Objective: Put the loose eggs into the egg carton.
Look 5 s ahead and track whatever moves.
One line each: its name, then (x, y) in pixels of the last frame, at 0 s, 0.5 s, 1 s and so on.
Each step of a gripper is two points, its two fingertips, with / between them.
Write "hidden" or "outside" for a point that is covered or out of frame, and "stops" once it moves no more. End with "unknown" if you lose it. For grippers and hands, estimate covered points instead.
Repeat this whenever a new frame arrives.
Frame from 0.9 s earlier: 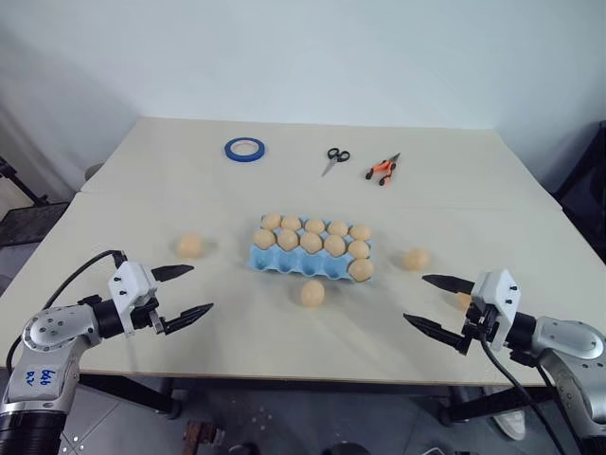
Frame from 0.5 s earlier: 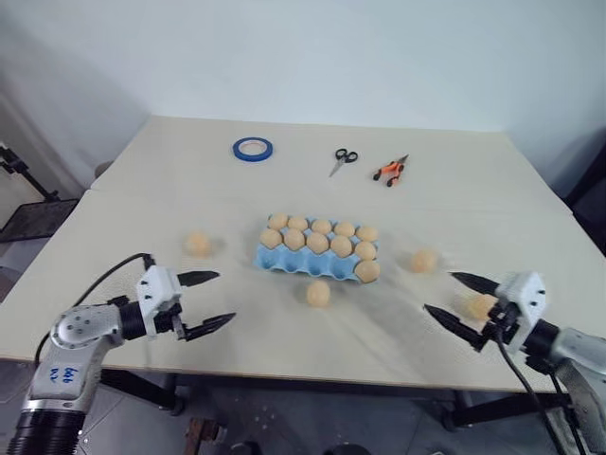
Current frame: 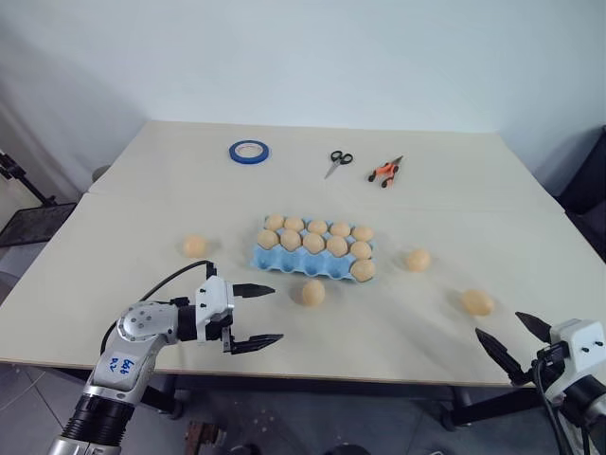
brown egg: (477, 302) (474, 303) (429, 284) (341, 242) (339, 255) (338, 267) (335, 268) (333, 268) (333, 268) hidden (338, 268)
brown egg: (418, 260) (417, 261) (412, 259) (419, 260) (419, 261) (419, 261) (415, 257) (410, 252) (360, 238) (310, 264) (313, 264)
left gripper: (276, 290)/(284, 335) (275, 288)/(284, 333) (252, 281)/(268, 321) (236, 280)/(257, 315) (258, 278)/(276, 315) (279, 276)/(294, 316) (278, 274)/(293, 312) (268, 271)/(285, 307) (237, 264)/(260, 295) (221, 270)/(248, 299) (215, 278)/(239, 310)
right gripper: (515, 312)/(475, 328) (472, 286)/(450, 296) (418, 270)/(406, 280) (345, 232)/(331, 244) (412, 264)/(387, 275) (480, 297)/(442, 306) (469, 284)/(435, 293) (426, 252)/(402, 261) (352, 222)/(336, 234) (306, 236)/(280, 259) (375, 257)/(356, 292)

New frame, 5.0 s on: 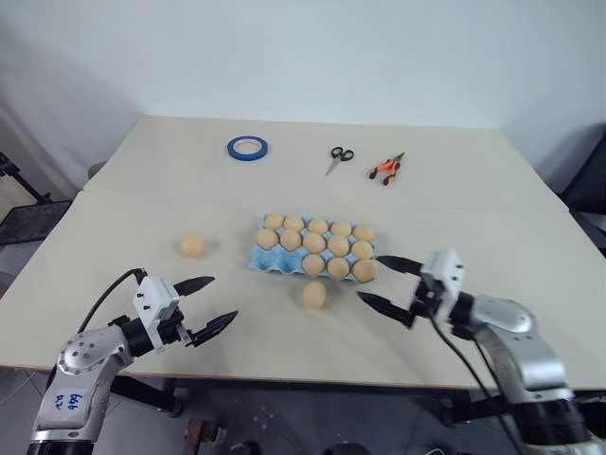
brown egg: (313, 264) (310, 264) (312, 264) (309, 264) (307, 263) (301, 262) (304, 262) (310, 262) (313, 263) stops
brown egg: (314, 295) (312, 293) (313, 294) (316, 301) (294, 264) (278, 258) (281, 259) (286, 258) (289, 258) stops
brown egg: (192, 246) (191, 246) (192, 246) (189, 246) (186, 247) (181, 249) (185, 247) (192, 246) (197, 244) (200, 243) (221, 240)
left gripper: (215, 278)/(239, 310) (223, 279)/(241, 317) (210, 289)/(230, 323) (209, 290)/(232, 324) (208, 288)/(233, 321) (207, 285)/(233, 317) (183, 283)/(214, 308) (145, 280)/(183, 296) (134, 249)/(173, 255) (188, 232)/(219, 238) (215, 231)/(239, 236)
right gripper: (375, 257)/(356, 292) (423, 299)/(405, 335) (323, 274)/(309, 311) (306, 286)/(295, 312) (291, 249)/(269, 272) (283, 235)/(261, 262) (305, 247)/(287, 280) (344, 271)/(329, 309) (359, 286)/(347, 327) (356, 284)/(344, 323) (357, 281)/(342, 320)

